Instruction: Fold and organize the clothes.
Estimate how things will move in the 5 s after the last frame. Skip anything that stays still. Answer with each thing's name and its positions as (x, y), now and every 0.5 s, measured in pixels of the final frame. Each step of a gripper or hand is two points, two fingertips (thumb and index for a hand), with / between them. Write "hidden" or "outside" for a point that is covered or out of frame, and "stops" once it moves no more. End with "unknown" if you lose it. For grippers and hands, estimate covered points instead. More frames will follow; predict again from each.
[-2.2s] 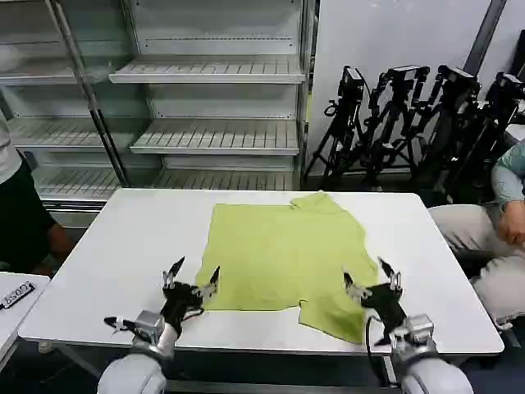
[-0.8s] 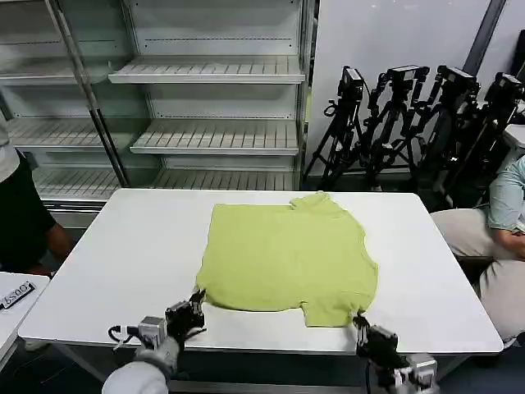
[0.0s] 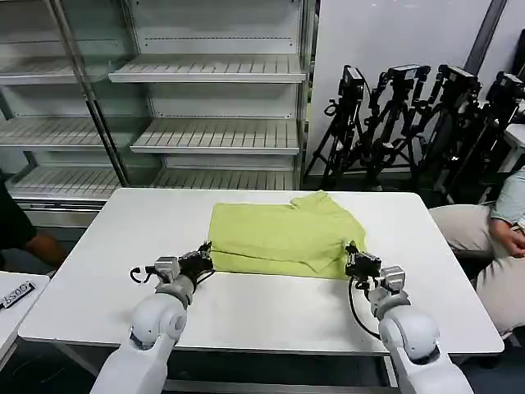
lime green T-shirt: (287, 237) (287, 237) (287, 237) (284, 251) (282, 264) (279, 279) (278, 282) stops
seated person's hand: (523, 241)/(523, 252) (523, 240)/(523, 250) (523, 240)/(521, 250) (521, 238)/(518, 248) (518, 237)/(516, 247) (516, 236)/(513, 245) (514, 234)/(511, 244) (510, 230)/(507, 239) (505, 225)/(502, 235) stops
robot's left gripper: (210, 242)/(210, 242) (198, 244)/(224, 244) (211, 259)/(211, 259) (214, 267)/(214, 267) (194, 291)/(194, 291) (168, 304)/(199, 309) (181, 252)/(209, 257) (187, 233)/(211, 236) (201, 234)/(202, 234) (202, 236)/(202, 236) (197, 234)/(197, 234)
robot's right gripper: (342, 236)/(342, 236) (338, 245)/(364, 240) (363, 265)/(363, 265) (361, 275)/(361, 275) (366, 301)/(366, 301) (357, 302)/(388, 296) (332, 236)/(359, 234) (312, 212)/(335, 211) (317, 218)/(317, 218) (314, 219)/(314, 219) (321, 218)/(321, 218)

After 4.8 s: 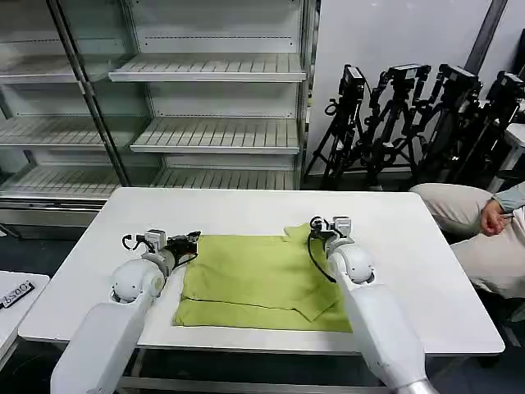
lime green T-shirt: (276, 282) (275, 287) (274, 292) (273, 297) (274, 297) (275, 297) (253, 296) (217, 293) (230, 294) (242, 294) (254, 295)
robot's left gripper: (199, 232)/(199, 232) (198, 248)/(198, 248) (194, 258)/(194, 259) (185, 263)/(211, 269) (190, 270)/(209, 271) (197, 281)/(198, 281) (191, 286)/(191, 286) (132, 267)/(132, 267) (190, 253)/(190, 253) (255, 260)/(256, 260) (263, 248)/(295, 256)
robot's right gripper: (317, 215)/(317, 215) (331, 234)/(331, 234) (338, 252)/(338, 252) (328, 262)/(358, 257) (326, 270)/(357, 264) (325, 276)/(356, 269) (324, 276)/(355, 270) (326, 276)/(358, 270) (332, 273)/(365, 267) (340, 271)/(374, 265) (341, 269)/(374, 263)

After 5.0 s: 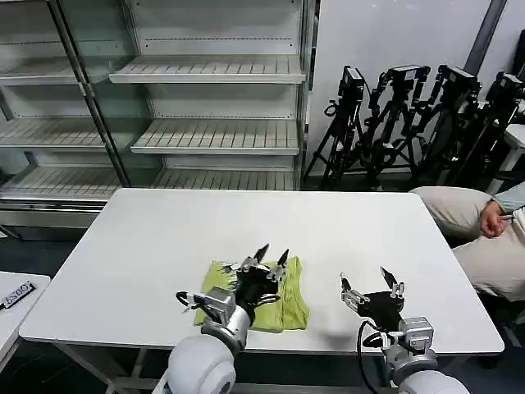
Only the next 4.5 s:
lime green T-shirt: (254, 295) (254, 295) (254, 295) (247, 293) (179, 283) (126, 276) (174, 285) (208, 286) (235, 286) (235, 286)
robot's left gripper: (263, 248)/(295, 256) (209, 266)/(239, 270) (211, 283)/(212, 283) (212, 286)/(212, 286) (146, 274)/(146, 274) (100, 235)/(100, 235) (227, 278)/(228, 278) (249, 248)/(278, 245) (206, 224)/(236, 225) (146, 219)/(177, 225)
robot's right gripper: (341, 269)/(374, 263) (339, 268)/(372, 263) (341, 267)/(374, 261) (338, 266)/(371, 261) (335, 262)/(368, 257) (338, 262)/(371, 256) (341, 253)/(374, 247) (348, 244)/(382, 238) (343, 239)/(376, 233) (338, 237)/(370, 230)

